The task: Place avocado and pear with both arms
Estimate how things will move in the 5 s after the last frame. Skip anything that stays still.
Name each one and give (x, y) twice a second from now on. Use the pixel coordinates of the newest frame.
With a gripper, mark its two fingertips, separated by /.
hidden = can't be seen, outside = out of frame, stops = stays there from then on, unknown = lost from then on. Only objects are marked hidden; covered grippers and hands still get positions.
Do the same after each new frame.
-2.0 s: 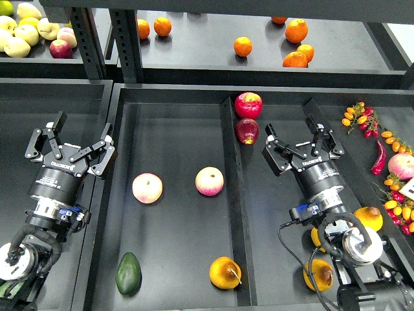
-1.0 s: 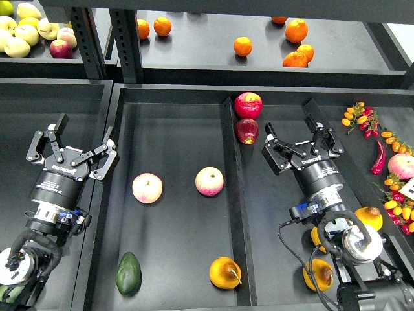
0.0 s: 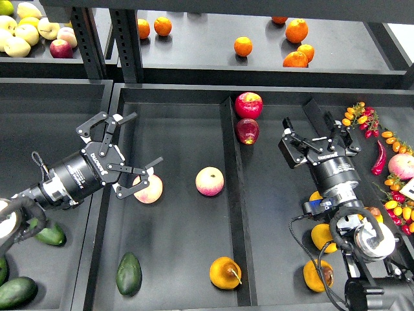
robot's left gripper: (149, 129)/(165, 172) (173, 176)/(158, 215) (159, 238)/(126, 260) (161, 256)/(124, 265) (160, 264)/(123, 268) (155, 267)/(118, 271) (148, 271)/(111, 277) (144, 276)/(107, 282) (145, 276)/(110, 283) (144, 277)/(115, 283) (140, 277)/(117, 283)
robot's right gripper: (329, 120)/(293, 123) (353, 123)/(317, 123) (367, 111)/(330, 108) (370, 101)/(332, 98) stops

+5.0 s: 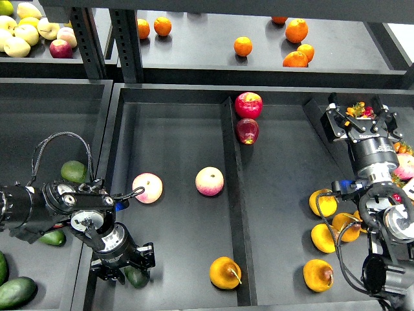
dark green avocado: (135, 270) (136, 269) (139, 245) (109, 196) (67, 198) (53, 215) (53, 219) (55, 222) (58, 226) (65, 233) (65, 233)
robot's left gripper: (140, 278)/(118, 283) (137, 277)/(124, 281) (141, 256)/(131, 259) (114, 202)/(104, 206) (69, 206)/(59, 212) (58, 219)/(46, 226) (62, 225)/(46, 233) (65, 227)/(39, 238) (81, 203)/(52, 220) (70, 112)/(61, 146) (76, 78)/(96, 116)
robot's right gripper: (371, 103)/(333, 100) (370, 103)/(333, 101) (370, 107)/(332, 104) (369, 108)/(332, 105) (367, 108)/(330, 105) (367, 108)/(330, 105) (367, 108)/(330, 105) (367, 108)/(329, 106) (356, 109)/(319, 108) (308, 122)/(273, 127) (285, 153)/(257, 176)

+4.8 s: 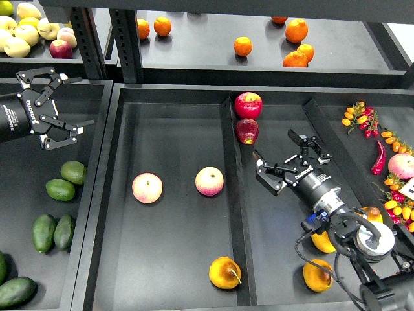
yellow pear with long stem: (225, 273) (225, 273) (225, 273) (225, 273) (225, 273) (225, 273) (224, 273) (224, 273) (221, 268) (230, 243) (259, 228)
robot's left gripper: (84, 91)/(91, 130) (32, 80)/(68, 108) (9, 91)/(55, 113) (40, 102)/(84, 123) (49, 105)/(93, 127) (50, 106)/(93, 127) (53, 108)/(95, 129) (52, 110)/(95, 132) (52, 110)/(95, 132) (54, 111)/(96, 133) (59, 114)/(101, 136)
robot's right gripper: (291, 135)/(258, 150) (276, 180)/(259, 213) (269, 214)/(262, 251) (244, 233)/(239, 271) (241, 246)/(238, 284) (241, 255)/(240, 292) (233, 259)/(232, 286) (232, 264)/(230, 279) (231, 265)/(229, 275) (231, 236)/(229, 246) (276, 218)/(273, 229)

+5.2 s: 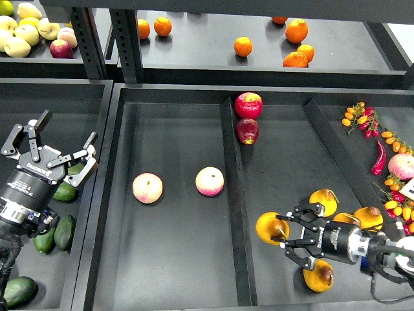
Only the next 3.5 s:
yellow pear with long stem: (272, 228) (289, 258) (297, 275) stops
robot's left gripper: (59, 114)/(101, 136) (61, 115)/(102, 137) (61, 115)/(102, 137) (63, 116)/(104, 138) (61, 120)/(102, 142) (51, 155)/(90, 174) (60, 141)/(99, 160) (69, 118)/(108, 138)
robot's right gripper: (291, 227)/(288, 238) (303, 257)/(300, 270) (310, 261)/(305, 286) (307, 243)/(300, 275) (282, 129)/(258, 154) (282, 112)/(251, 128) (244, 121)/(214, 145) (322, 94)/(284, 103)

